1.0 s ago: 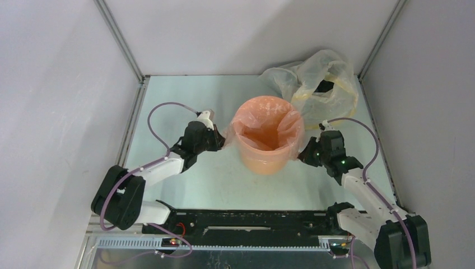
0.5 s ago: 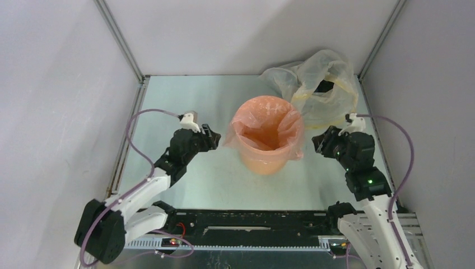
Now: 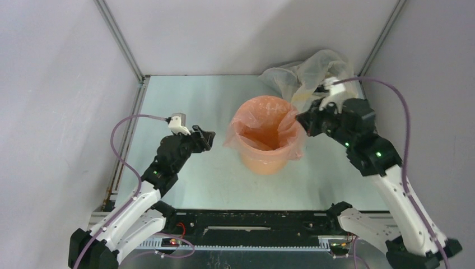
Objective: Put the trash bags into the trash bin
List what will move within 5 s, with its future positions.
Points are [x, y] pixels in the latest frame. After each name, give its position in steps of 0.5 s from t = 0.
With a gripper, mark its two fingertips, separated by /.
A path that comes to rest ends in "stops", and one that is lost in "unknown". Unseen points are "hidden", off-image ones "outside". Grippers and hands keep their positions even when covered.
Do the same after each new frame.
orange trash bin: [266, 135] [266, 135] [266, 135] [266, 135] [266, 135] [266, 135] [267, 136] [267, 137] [267, 137] [267, 137] [252, 124]
pink translucent trash bag: [266, 129] [266, 129] [266, 129] [265, 129] [265, 128] [264, 127] [265, 129] [266, 130] [266, 130] [265, 131] [250, 117]
robot's left gripper: [201, 133]/[213, 132] [200, 133]/[216, 133] [198, 133]/[215, 134] [206, 132]/[222, 134] [207, 131]/[223, 134] [207, 130]/[223, 133] [206, 129]/[223, 132] [211, 111]/[228, 113] [226, 112]/[241, 115] [237, 115]/[240, 116] [224, 104]/[224, 104]
robot's right gripper: [296, 116]/[296, 116] [267, 132]/[267, 132] [268, 145]/[268, 145] [269, 154]/[269, 154] [268, 163]/[268, 163] [266, 163]/[266, 163] [267, 149]/[267, 149] [276, 122]/[287, 116] [303, 117]/[325, 112] [316, 119]/[339, 118] [308, 120]/[330, 121]

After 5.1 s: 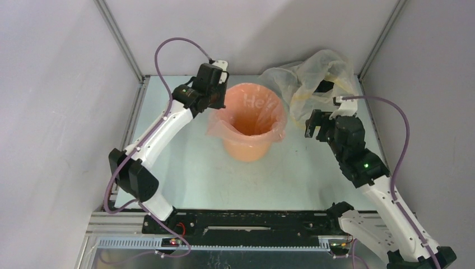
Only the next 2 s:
robot's left gripper: [221, 101]/[221, 101] [204, 92]/[226, 94] [163, 126]/[184, 120] [151, 144]/[171, 136] [154, 135]/[174, 130]
robot's right gripper: [307, 121]/[329, 122] [313, 122]/[336, 126] [318, 127]/[340, 131] [321, 134]/[341, 138] [320, 129]/[341, 132]

